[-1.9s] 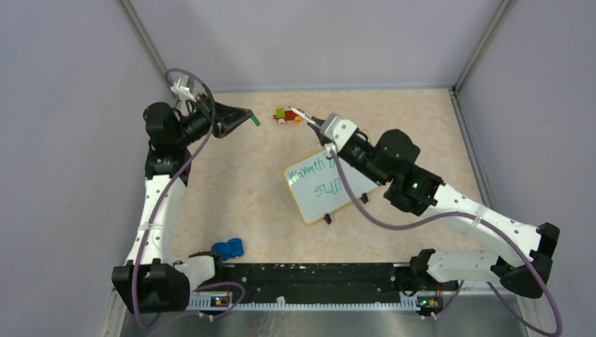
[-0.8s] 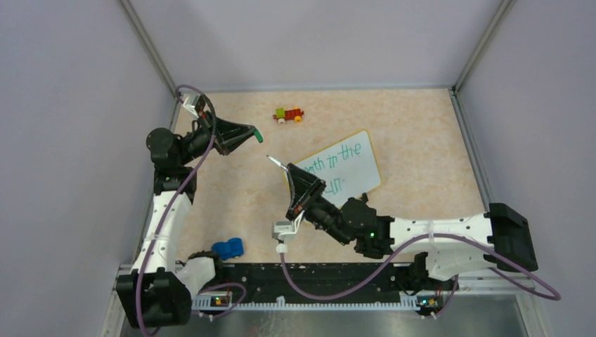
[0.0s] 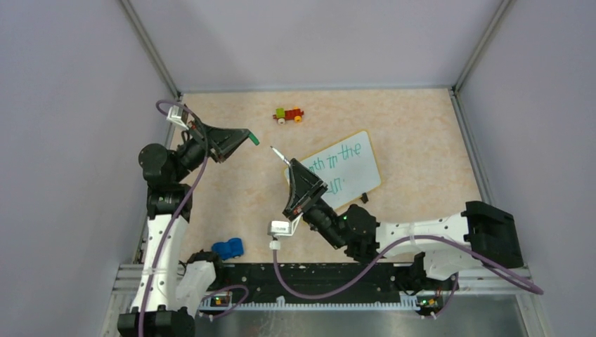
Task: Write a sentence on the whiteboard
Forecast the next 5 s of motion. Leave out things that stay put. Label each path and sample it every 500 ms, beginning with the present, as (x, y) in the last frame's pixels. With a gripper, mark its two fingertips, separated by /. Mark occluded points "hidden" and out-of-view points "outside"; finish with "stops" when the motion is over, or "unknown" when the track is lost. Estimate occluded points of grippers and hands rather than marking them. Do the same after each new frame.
white marker pen: (288, 163) (281, 166) stops
green marker cap: (253, 139) (254, 142) (255, 142) (255, 143) (256, 143) (256, 143) (256, 143) (256, 143) (257, 144) (260, 148) (264, 150)
robot's left gripper: (248, 130)/(248, 130) (249, 135)/(249, 134) (249, 135)/(249, 135) (249, 135)/(249, 134) (250, 136)/(250, 135) (250, 136)/(250, 135) (250, 136)/(250, 135) (250, 136)/(250, 135) (251, 137)/(251, 136) (255, 140)/(255, 140) (261, 144)/(261, 143)
robot's right gripper: (291, 161)/(291, 161) (284, 163)/(284, 163) (281, 162)/(281, 161) stops

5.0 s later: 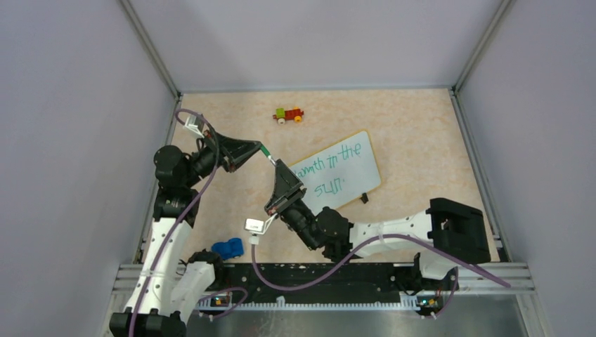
white marker pen: (277, 166) (277, 163) (276, 160) (276, 155) (268, 132) (247, 117) (236, 153) (236, 193) (236, 203) (243, 205) (244, 205)
green marker cap: (264, 150) (265, 147) (265, 144) (264, 138) (255, 112) (239, 97) (236, 135) (240, 177) (239, 187) (248, 190) (249, 190)
robot's left gripper: (261, 144)/(261, 143) (263, 141)/(263, 140) (263, 138)/(263, 137) (262, 133)/(262, 132) (250, 103)/(250, 102) (232, 78)/(232, 77) (237, 130)/(238, 130) (241, 171)/(242, 171) (241, 181)/(242, 181) (231, 175)/(251, 176) (208, 121)/(232, 122)
robot's right gripper: (277, 161)/(277, 161) (278, 157)/(278, 157) (276, 153)/(276, 152) (277, 150)/(277, 149) (289, 153)/(290, 148) (308, 127)/(321, 107) (368, 121)/(388, 106) (388, 151)/(407, 144) (387, 156)/(405, 150) (386, 157)/(404, 151) (406, 134)/(425, 131)

